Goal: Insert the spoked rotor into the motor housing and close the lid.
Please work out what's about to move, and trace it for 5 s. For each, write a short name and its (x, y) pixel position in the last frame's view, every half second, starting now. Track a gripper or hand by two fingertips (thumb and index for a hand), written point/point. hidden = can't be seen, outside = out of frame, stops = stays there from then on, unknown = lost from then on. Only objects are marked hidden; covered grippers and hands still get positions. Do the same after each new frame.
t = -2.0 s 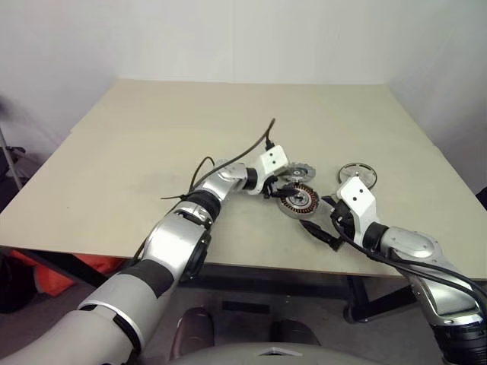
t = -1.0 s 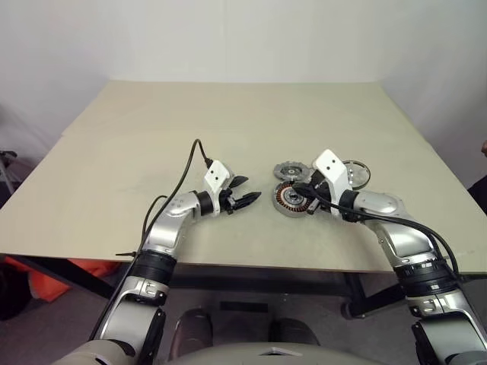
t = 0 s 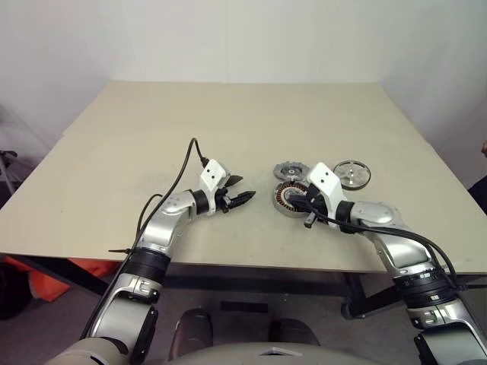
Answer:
right gripper: (288, 199)/(291, 196) (291, 193)/(294, 191) (290, 195)/(293, 193) (289, 191)/(292, 189) (289, 189)/(292, 187) (287, 192)/(290, 189) (286, 194)/(289, 192) (288, 197)/(290, 194) (288, 197)/(290, 194) (287, 196)/(289, 193) (306, 187)/(309, 184)
human hand: (485, 155)/(483, 151) (485, 155)/(482, 151) (485, 155)/(482, 151) (485, 155)/(482, 151) (485, 155)/(481, 151) (485, 159)/(480, 152) (478, 158)/(470, 150) (469, 152)/(456, 147) (401, 140)/(389, 136) (320, 134)/(313, 130) (309, 132)/(302, 130)

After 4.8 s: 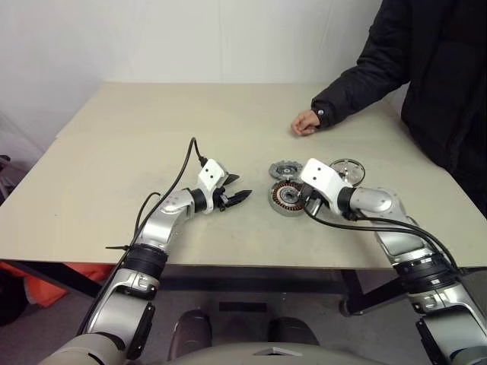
spoked rotor: (345, 173) (345, 173) (345, 173) (345, 173) (344, 171) (344, 168) (345, 163) (325, 163) (301, 177) (293, 182) (290, 188)
right gripper: (298, 195)/(300, 192) (320, 175)/(323, 172) (342, 170)/(344, 164) (355, 179)/(356, 174) (344, 180)/(345, 175) (339, 176)/(341, 171) (337, 170)/(339, 166) (319, 172)/(320, 166) (297, 186)/(298, 180) (289, 191)/(290, 184) (287, 193)/(288, 187)
human hand: (301, 134)/(294, 132) (320, 129)/(313, 127) outside outside outside outside outside (436, 155)/(428, 156) (444, 148)/(436, 148) (456, 145)/(450, 142) outside

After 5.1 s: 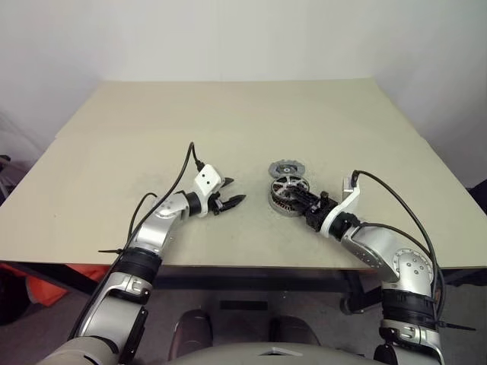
spoked rotor: (290, 189) (290, 192) (291, 195) (291, 195) (282, 191) (246, 175) (245, 175) (245, 175) (243, 175) (240, 175) (237, 174)
round motor housing with copper coils: (288, 198) (291, 198) (291, 198) (291, 198) (282, 194) (246, 177) (245, 177) (245, 177) (243, 177) (240, 177) (237, 176)
gray motor lid: (287, 170) (288, 170) (288, 170) hidden hidden (249, 154) (248, 154) (249, 154) (247, 154) (243, 154) (240, 154)
left gripper: (247, 195)/(234, 179) (245, 195)/(234, 180) (246, 194)/(234, 179) (246, 193)/(234, 178) (246, 192)/(234, 177) (243, 192)/(231, 177) (238, 192)/(227, 177) (235, 190)/(224, 176) (233, 189)/(221, 175) (231, 190)/(218, 176) (229, 190)/(217, 176)
right gripper: (286, 194)/(288, 187) (298, 204)/(291, 180) (311, 199)/(306, 187) (302, 188)/(309, 185) (295, 182)/(311, 183) (295, 184)/(314, 181) (288, 186)/(304, 172) (262, 192)/(265, 164) (245, 192)/(250, 165) (243, 190)/(248, 167) (240, 188)/(246, 169)
human hand: outside outside outside outside (302, 175)/(267, 182) (271, 138)/(250, 134) outside outside outside outside outside

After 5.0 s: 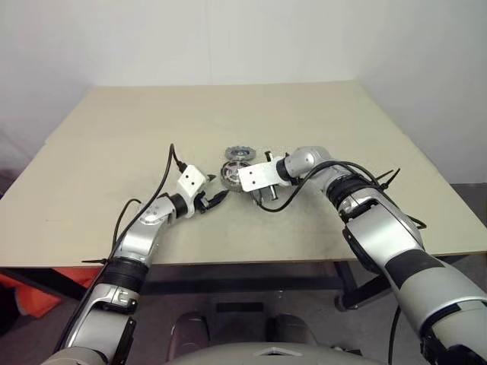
spoked rotor: (237, 174) (248, 165) (257, 183) (256, 187) (252, 188) stops
round motor housing with copper coils: (237, 176) (247, 170) (256, 188) (254, 191) (252, 191) stops
gray motor lid: (240, 154) (255, 152) (264, 165) stops
right gripper: (240, 188)/(246, 169) (252, 184)/(257, 163) (265, 200)/(268, 177) (263, 198)/(268, 173) (259, 186)/(266, 161) (254, 178)/(264, 156) (251, 173)/(259, 158) (248, 168)/(253, 160) (248, 176)/(252, 172) (269, 178)/(273, 173) (271, 190)/(272, 183)

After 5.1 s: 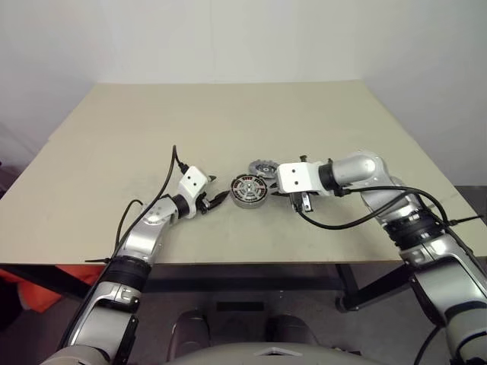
spoked rotor: (249, 188) (249, 188) (249, 187) (255, 181) (269, 174) (252, 185) (244, 186) stops
round motor housing with copper coils: (249, 191) (249, 191) (249, 190) (254, 184) (266, 177) (251, 189) (244, 189) stops
gray motor lid: (265, 169) (265, 169) (268, 168) (280, 167) hidden (286, 191) (282, 191) stops
left gripper: (230, 190)/(217, 177) (227, 191)/(213, 179) (225, 190)/(210, 178) (223, 191)/(208, 179) (222, 194)/(207, 182) (222, 193)/(207, 182) (220, 194)/(205, 182) (224, 193)/(209, 181) (228, 195)/(215, 182) (226, 198)/(212, 185) (225, 198)/(212, 185)
right gripper: (270, 193)/(270, 186) (266, 191)/(265, 180) (261, 192)/(262, 181) (266, 189)/(268, 176) (275, 189)/(277, 176) (257, 200)/(261, 185) (249, 193)/(254, 181) (253, 169)/(260, 164) (275, 206)/(269, 196) (286, 203)/(278, 185) (285, 197)/(276, 173)

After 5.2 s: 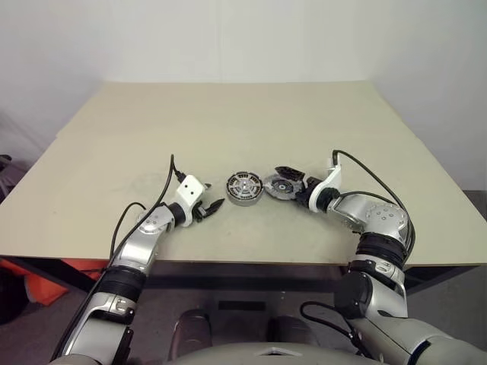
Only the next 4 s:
gray motor lid: (282, 187) (262, 183) (240, 181) (242, 181) (244, 181) (246, 185) (247, 187) stops
left gripper: (225, 198)/(212, 185) (221, 197)/(207, 184) (218, 195)/(203, 182) (216, 195)/(202, 182) (215, 195)/(201, 182) (214, 195)/(200, 182) (214, 195)/(200, 182) (222, 188)/(211, 178) (235, 174)/(230, 171)
right gripper: (285, 195)/(275, 169) (258, 183)/(262, 163) (233, 174)/(254, 160) (231, 182)/(250, 165) (231, 182)/(248, 166) (233, 188)/(248, 171) (234, 190)/(248, 172) stops

